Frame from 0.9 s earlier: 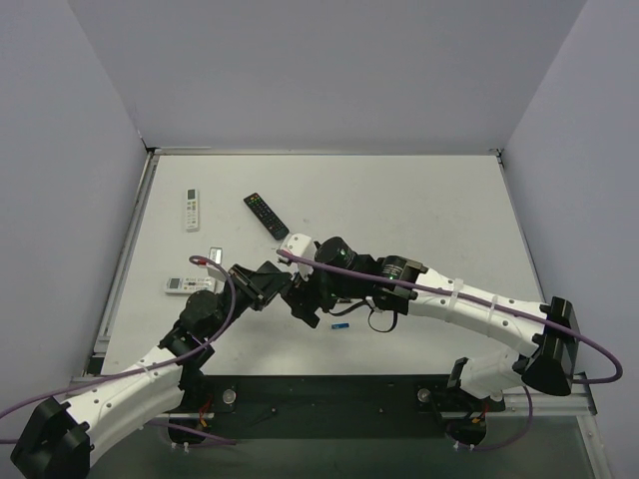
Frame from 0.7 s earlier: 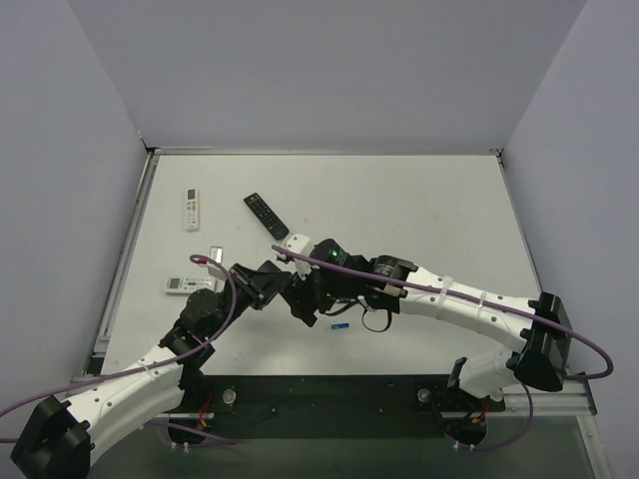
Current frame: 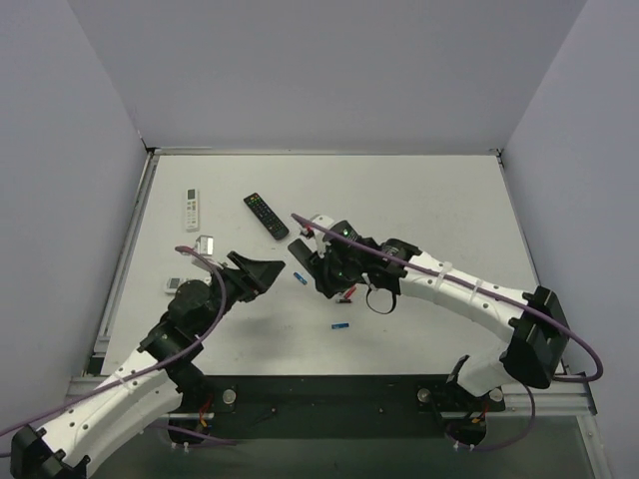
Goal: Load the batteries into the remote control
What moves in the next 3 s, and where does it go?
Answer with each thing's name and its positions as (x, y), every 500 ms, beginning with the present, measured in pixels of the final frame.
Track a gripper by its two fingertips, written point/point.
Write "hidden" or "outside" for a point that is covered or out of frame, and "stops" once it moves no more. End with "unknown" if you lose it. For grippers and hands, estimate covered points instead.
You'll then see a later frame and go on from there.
plain black remote control: (309, 261) (412, 238) (451, 249) (449, 258) stops
robot's left gripper: (267, 268)/(282, 261) (165, 254)/(198, 246) (149, 263)/(188, 254) (145, 265)/(184, 255) (151, 263)/(191, 253) (166, 260)/(204, 251) (158, 261)/(196, 248)
robot's right gripper: (319, 287)/(330, 278) (418, 254)/(431, 255) (444, 264)/(457, 268) (434, 263)/(466, 273) (449, 220)/(485, 234) (467, 251)/(507, 261) (479, 269)/(524, 281)

